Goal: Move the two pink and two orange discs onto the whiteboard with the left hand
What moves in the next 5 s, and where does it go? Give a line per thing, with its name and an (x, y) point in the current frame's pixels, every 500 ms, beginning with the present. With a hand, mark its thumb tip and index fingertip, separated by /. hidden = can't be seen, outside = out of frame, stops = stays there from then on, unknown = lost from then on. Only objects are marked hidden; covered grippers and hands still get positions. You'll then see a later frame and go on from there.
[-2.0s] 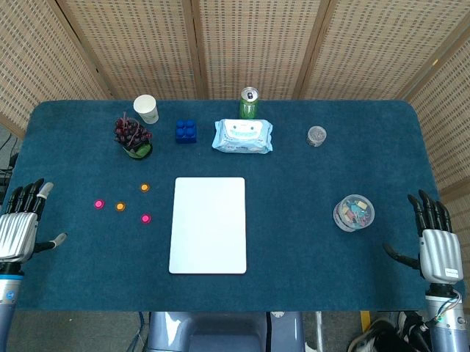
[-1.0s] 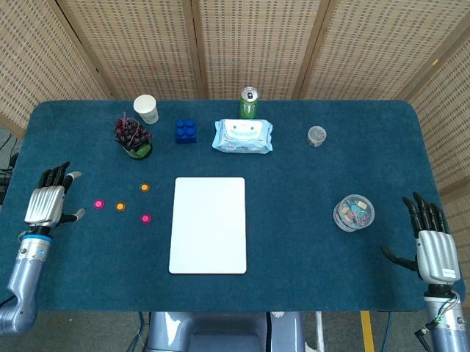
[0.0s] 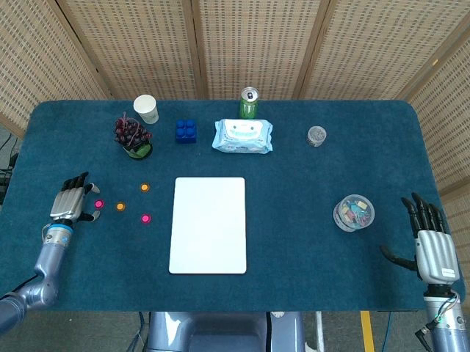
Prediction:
pink disc: (98, 204) (98, 204) (98, 205) (120, 205) (166, 208) (185, 210) stops
pink disc: (145, 219) (145, 219) (145, 219) (145, 219) hidden hidden (145, 219) (145, 219) (145, 219) (145, 220) (162, 218)
left hand: (98, 212)/(98, 191) (99, 210)/(99, 195) (98, 211)/(98, 199) (119, 210)/(120, 198) (164, 214)/(167, 202) (180, 218)/(189, 188) (156, 222)/(167, 194) (140, 227)/(147, 204) (142, 227)/(148, 208) (142, 226)/(145, 214) (159, 224)/(163, 211)

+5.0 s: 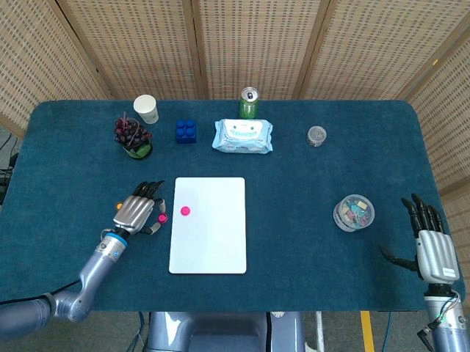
pink disc: (162, 218) (179, 224) (182, 227) stops
orange disc: (120, 207) (120, 207) (120, 207) (120, 207) (120, 207) (120, 207) (120, 207) (120, 208) (126, 206) (167, 204) (200, 211)
left hand: (159, 224)/(163, 211) (177, 230)/(181, 217) (176, 230)/(184, 209) (154, 223)/(163, 190) (115, 215)/(118, 192) (111, 216)/(114, 196) (117, 215)/(120, 198) (118, 214)/(119, 202) (124, 212)/(125, 199) (165, 210)/(169, 197) (198, 216)/(201, 205)

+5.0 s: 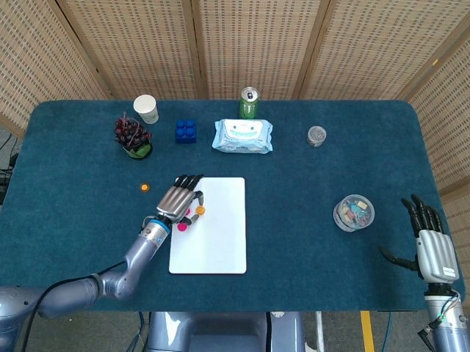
orange disc: (145, 188) (145, 188) (145, 188) (145, 188) (145, 188) (144, 188) (144, 188) (152, 191) (171, 206) (184, 229) (189, 230)
left hand: (198, 216)/(201, 205) (197, 218)/(203, 203) (186, 210)/(195, 183) (151, 196)/(157, 170) (144, 195)/(148, 176) (143, 195)/(145, 180) (144, 194)/(145, 183) (152, 197)/(154, 185) (170, 213)/(175, 201) (182, 235)/(187, 224) (187, 236)/(193, 225)

